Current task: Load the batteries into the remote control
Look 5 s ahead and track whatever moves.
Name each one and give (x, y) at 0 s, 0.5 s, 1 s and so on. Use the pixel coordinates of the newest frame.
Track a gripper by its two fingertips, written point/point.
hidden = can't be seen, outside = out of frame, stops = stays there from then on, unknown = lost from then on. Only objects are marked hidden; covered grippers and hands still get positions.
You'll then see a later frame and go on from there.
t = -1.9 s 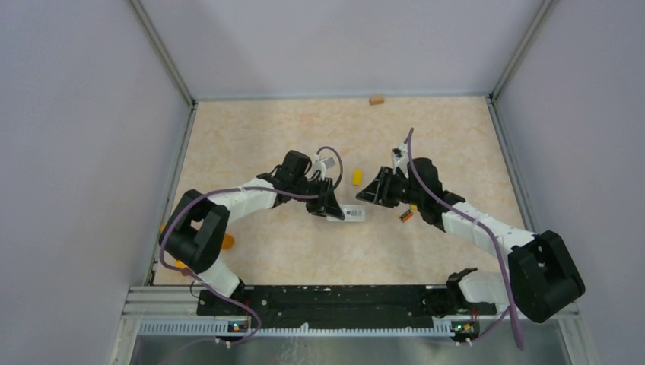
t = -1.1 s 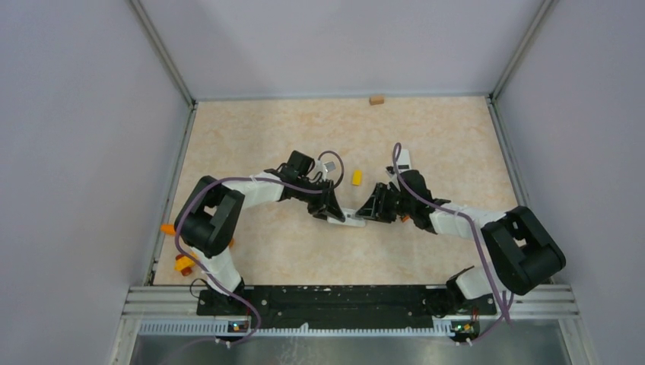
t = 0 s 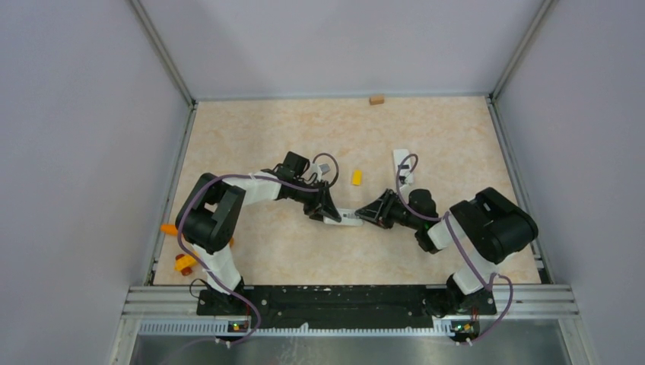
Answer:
white remote control: (344, 217) (346, 219) (345, 219) (343, 211) (346, 213) (348, 201) (351, 184) (351, 169) (337, 166) (326, 170) (320, 180)
white battery cover: (353, 217) (354, 210) (379, 206) hidden (379, 206) stops
robot's left gripper: (337, 223)/(341, 221) (339, 226)/(343, 224) (337, 224)/(342, 223) (338, 208)/(341, 211) (336, 213)/(337, 217) (338, 212)/(339, 219) (353, 168)/(362, 177) (359, 142)/(362, 144) (356, 144)/(357, 145) (320, 157)/(325, 158) (325, 164)/(329, 165)
robot's right gripper: (354, 211)/(357, 214) (357, 197)/(359, 199) (361, 186)/(371, 187) (357, 212)/(365, 202) (359, 208)/(365, 195) (351, 216)/(351, 214) (355, 178)/(356, 176) (358, 167)/(358, 166) (358, 163)/(360, 160) (395, 185)/(404, 188) (408, 215)/(412, 217)

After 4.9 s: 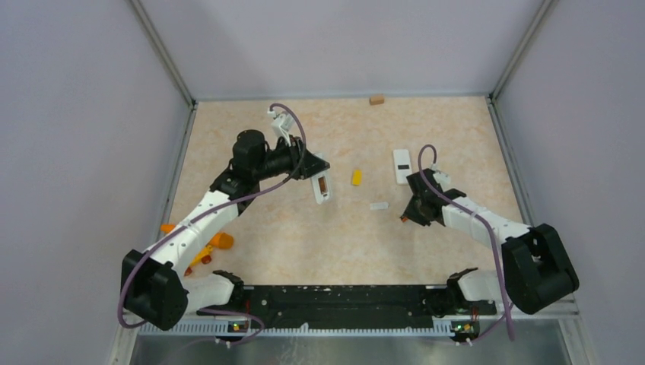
orange battery: (407, 217) (408, 217) (407, 214) (375, 181) (345, 181) (335, 187) (335, 188) (334, 188) (334, 185) (331, 185) (328, 176)
robot's left gripper: (325, 163)/(329, 164) (327, 165)/(331, 166) (328, 165)/(331, 166) (333, 163)/(336, 163) (336, 166)/(339, 164) (336, 170)/(339, 168) (336, 171)/(339, 168) (336, 170)/(339, 167) (334, 168)/(337, 165) (330, 167)/(333, 164) (326, 155)/(329, 153)
robot's right gripper: (408, 215)/(412, 217) (409, 212)/(412, 214) (411, 210)/(412, 210) (376, 163)/(378, 163) (340, 177)/(341, 176) (333, 177)/(334, 177) (332, 176)/(334, 175) (332, 179)/(334, 178) (331, 183)/(336, 179) (325, 178)/(346, 173) (339, 159)/(349, 177)

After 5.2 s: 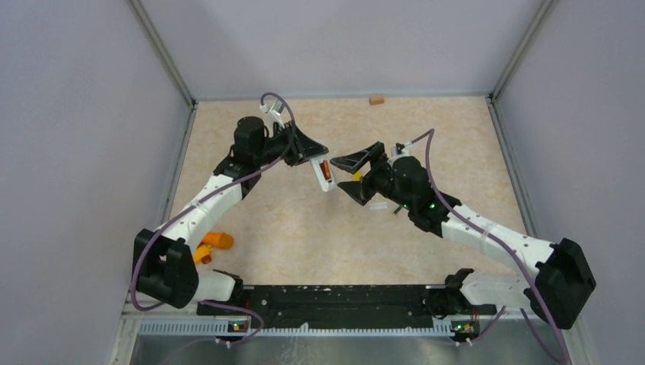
orange battery: (326, 170) (326, 167) (329, 172) (328, 173) (328, 174) (328, 174) (326, 171) (325, 173) (323, 175) (320, 177) (317, 180)
robot's left gripper: (324, 151)/(327, 149) (323, 149)/(326, 146) (325, 153)/(328, 150) (326, 154)/(329, 151) (326, 154)/(328, 151) (326, 152)/(328, 148) (325, 152)/(326, 148) (324, 154)/(326, 150) (324, 156)/(326, 152) (323, 159)/(325, 155) (312, 159)/(316, 158)
robot's right gripper: (332, 161)/(338, 183) (330, 161)/(335, 186) (329, 157)/(333, 181) (325, 161)/(329, 179) (325, 163)/(327, 176) (329, 161)/(331, 167) (328, 161)/(334, 167) (329, 164)/(338, 170) (322, 167)/(329, 170) (322, 169)/(333, 174) (351, 166)/(373, 170)

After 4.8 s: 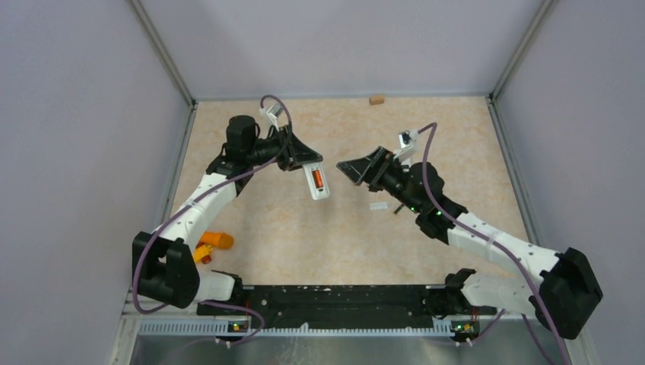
white remote control: (315, 175) (310, 177) (304, 179) (297, 173) (292, 167) (290, 165) stops
orange battery: (319, 178) (313, 181) (308, 184) (302, 178) (297, 173) (295, 170) stops
dark green battery: (399, 210) (399, 210) (399, 210) hidden hidden hidden hidden (398, 209) (398, 205) (399, 200) (379, 165)
robot's left gripper: (319, 159)/(321, 157) (308, 163)/(311, 162) (308, 161)/(311, 162) (299, 150)/(302, 151) (293, 148)/(297, 149) (290, 145)/(294, 146) stops
robot's right gripper: (339, 163)/(353, 167) (376, 190)/(394, 194) (386, 198)/(399, 198) (387, 204)/(396, 191) (397, 216)/(402, 200) (396, 211)/(399, 199) (396, 209)/(399, 195) (396, 210)/(400, 197) (398, 206)/(401, 195) (399, 201)/(399, 200) (378, 164)/(379, 163)

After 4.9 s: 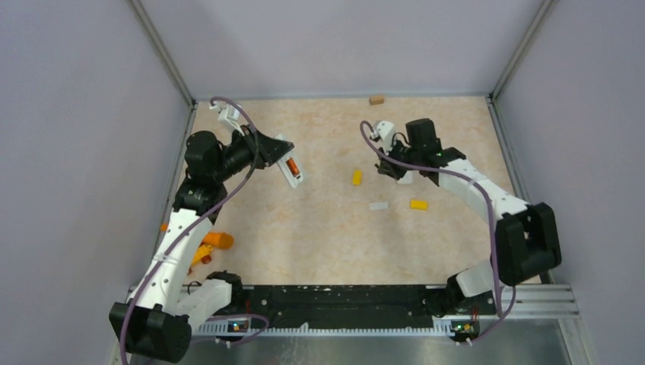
white remote control: (289, 162) (299, 164) (332, 176) (338, 176) (340, 176) (339, 176) (339, 174) (335, 162) (335, 154) stops
orange battery: (294, 166) (303, 167) (336, 179) (342, 178) (343, 178) (342, 177) (343, 176) (340, 162) (340, 155) stops
dark green battery: (379, 167) (377, 148) (356, 177) (346, 183) (342, 181) (341, 180) (341, 178) (337, 164) (337, 157) stops
robot's left gripper: (288, 144)/(292, 143) (300, 148)/(303, 146) (333, 160)/(336, 158) (342, 159)/(343, 157) (343, 160)/(343, 157) (343, 160)/(343, 157) (343, 158)/(343, 155) (338, 147)/(336, 142) (337, 140)/(334, 134) stops
robot's right gripper: (380, 169)/(380, 169) (378, 150)/(378, 149) (357, 177)/(357, 177) (344, 187)/(345, 187) (345, 183)/(345, 183) (340, 183)/(344, 181) (339, 174)/(351, 170) (352, 162)/(367, 161) (341, 156)/(353, 158) (336, 154)/(347, 157) (339, 152)/(345, 155)

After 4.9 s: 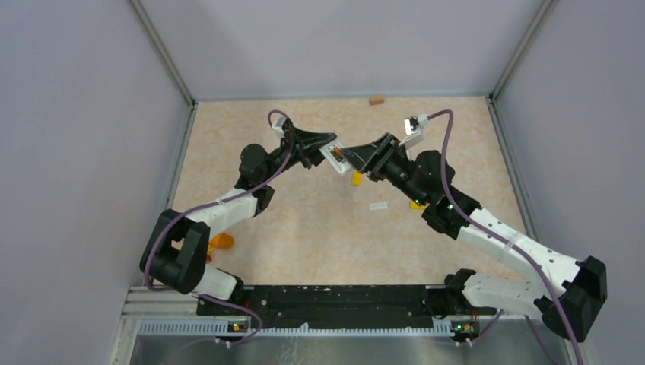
white remote control: (335, 153) (335, 154) (336, 155) (338, 156) (340, 157) (338, 157) (336, 157) (333, 164) (330, 168) (328, 169) (312, 176)
orange battery: (339, 153) (340, 155) (341, 156) (343, 157) (344, 158) (342, 158) (340, 157) (338, 165) (336, 171) (333, 171) (316, 178)
dark green battery: (336, 155) (336, 157) (337, 158) (339, 159) (340, 160) (338, 160) (336, 159) (334, 167) (331, 172) (329, 173) (313, 180)
robot's left gripper: (338, 140)/(336, 134) (340, 141)/(337, 135) (340, 141)/(337, 136) (340, 138)/(338, 132) (342, 141)/(341, 136) (342, 140)/(340, 135) (339, 139)/(338, 135) (337, 146)/(337, 142) (336, 149)/(336, 147) (335, 150)/(335, 148) (314, 151)/(315, 149)
robot's right gripper: (341, 149)/(348, 152) (335, 152)/(344, 156) (337, 156)/(342, 158) (334, 154)/(341, 158) (336, 158)/(346, 161) (340, 159)/(345, 162) (336, 160)/(339, 162) (336, 160)/(347, 164) (334, 166)/(341, 166) (328, 171)/(336, 170) (343, 172)/(357, 168)

